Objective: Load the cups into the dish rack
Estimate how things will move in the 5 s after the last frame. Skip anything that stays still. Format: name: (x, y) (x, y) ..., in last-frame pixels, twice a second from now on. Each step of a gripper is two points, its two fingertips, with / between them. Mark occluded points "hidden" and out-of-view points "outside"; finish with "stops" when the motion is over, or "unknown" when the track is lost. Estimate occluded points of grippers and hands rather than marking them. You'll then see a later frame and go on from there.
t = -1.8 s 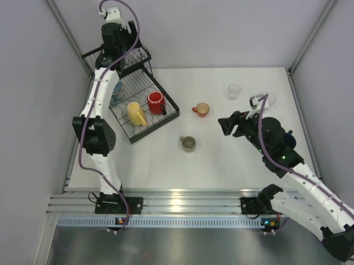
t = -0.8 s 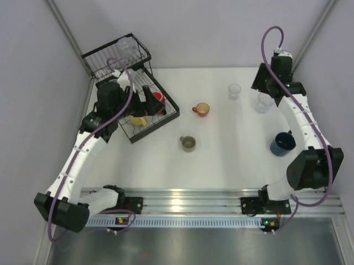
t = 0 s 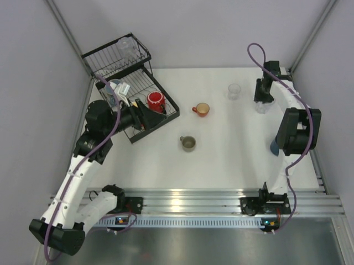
large clear glass: (264, 103) (268, 109) (246, 99) (224, 89) (209, 89) (200, 96) (190, 102) (178, 93) (166, 82) (159, 75) hidden
robot's left gripper: (156, 114)/(166, 116) (157, 111)/(167, 112) (160, 102)/(167, 99) (167, 95)/(171, 86) (176, 95)/(179, 86) (181, 101)/(184, 92) (184, 105)/(185, 97) (184, 101)/(186, 96) (177, 73)/(187, 69) (140, 76)/(155, 74) (128, 78)/(142, 76)
robot's right gripper: (257, 102)/(262, 103) (262, 102)/(262, 102) (260, 81)/(261, 81) (232, 84)/(232, 84) (210, 92)/(210, 92) (198, 93)/(198, 93) (193, 106)/(193, 106) (196, 111)/(198, 109) (204, 121)/(215, 113) (221, 125)/(232, 117) (213, 127)/(225, 120)

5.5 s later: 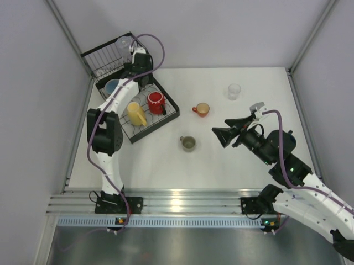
robot's left gripper: (131, 81)/(145, 80) (134, 82)/(147, 81) (135, 82)/(149, 81) (144, 83)/(157, 85) (142, 81)/(155, 85) (140, 82)/(153, 85) (140, 83)/(154, 86) (140, 84)/(154, 86) (140, 84)/(153, 87) (139, 83)/(154, 86) (143, 84)/(157, 86)
robot's right gripper: (213, 127)/(225, 120) (213, 127)/(225, 120) (214, 127)/(227, 120) (217, 126)/(229, 119) (220, 126)/(233, 119) stops

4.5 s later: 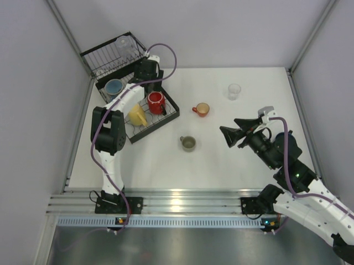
dark blue mug: (283, 144) (283, 144) (283, 144) (283, 144) (283, 144) (283, 144) (283, 144) (284, 144) (285, 144) (284, 144) (273, 142)
robot's left gripper: (139, 83)/(154, 86) (143, 84)/(158, 86) (151, 75)/(167, 77) (174, 100)/(184, 100) (172, 112)/(180, 113) (172, 115)/(179, 116) (170, 120)/(178, 121) (168, 121)/(176, 124) (168, 122)/(176, 124) (167, 123)/(175, 125) (165, 123)/(174, 125)
robot's right gripper: (221, 126)/(234, 119) (221, 127)/(234, 120) (225, 127)/(238, 122) (249, 130)/(257, 130) (281, 123)/(291, 128) (285, 133)/(293, 139) (270, 137)/(279, 142) (268, 139)/(277, 143) (276, 131)/(286, 134) (272, 137)/(280, 140) (263, 139)/(267, 141)

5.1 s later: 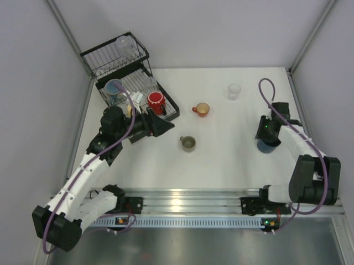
dark blue mug: (268, 141) (244, 134) (243, 134) (243, 134) (243, 134) (243, 134) (243, 134) (245, 131) (247, 127) (249, 124) (246, 123)
robot's left gripper: (165, 122)/(174, 124) (164, 121)/(173, 122) (163, 119)/(172, 120) (162, 120)/(171, 121) (161, 120)/(170, 122) (161, 120)/(170, 122) (160, 120)/(170, 121) (160, 118)/(170, 119) (160, 117)/(170, 118) (162, 115)/(171, 115) (168, 117)/(177, 116)
robot's right gripper: (255, 137)/(260, 139) (238, 132)/(245, 133) (250, 122)/(253, 131) (250, 128)/(248, 137) (252, 124)/(250, 131) (258, 121)/(255, 128) (253, 122)/(250, 128) (251, 124)/(251, 125) (252, 115)/(252, 116) (247, 116)/(247, 116) (247, 120)/(248, 121)

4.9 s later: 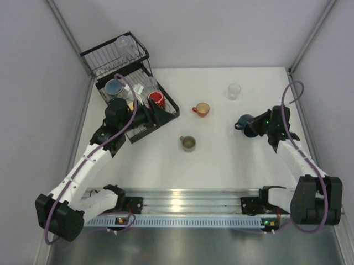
dark blue mug: (247, 125) (239, 112) (226, 102) (214, 102) (210, 101) (196, 92) (150, 78) (138, 80) (135, 83) (133, 86) (133, 87)
robot's left gripper: (167, 117)/(175, 116) (182, 115)/(188, 113) (197, 115)/(200, 110) (204, 118)/(207, 115) (206, 114)/(206, 113) (195, 104)/(196, 104) (149, 91)/(151, 91) (132, 89)/(135, 89) (130, 95)/(132, 95) stops
robot's right gripper: (247, 121)/(248, 121) (243, 113)/(244, 113) (226, 103)/(227, 103) (215, 107)/(215, 107) (211, 106)/(211, 106) (219, 111)/(224, 109) (231, 118)/(238, 115) (237, 122)/(245, 118) (243, 124)/(251, 120) stops

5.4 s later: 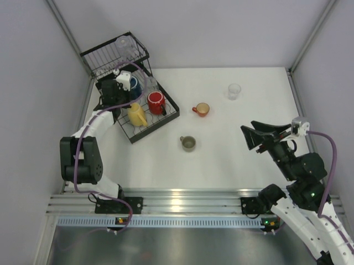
dark blue mug: (133, 87) (133, 87) (134, 88) (134, 90) (134, 93) (135, 95) (136, 96) (137, 96) (137, 97) (137, 97) hidden
robot's left gripper: (128, 98)/(130, 99) (128, 97)/(130, 98) (129, 98)/(131, 99) (130, 99)/(132, 100) (129, 104)/(131, 104) (130, 105)/(132, 106) (129, 104)/(132, 105) (128, 102)/(132, 103) (128, 98)/(132, 99) (141, 98)/(145, 99) (151, 92)/(167, 95)
robot's right gripper: (243, 125)/(252, 121) (242, 125)/(251, 121) (242, 125)/(252, 121) (241, 125)/(251, 121) (241, 125)/(251, 121) (242, 125)/(252, 121) (242, 125)/(252, 121) (242, 125)/(253, 121) (243, 125)/(253, 122) (236, 126)/(246, 123) (225, 120)/(236, 119)

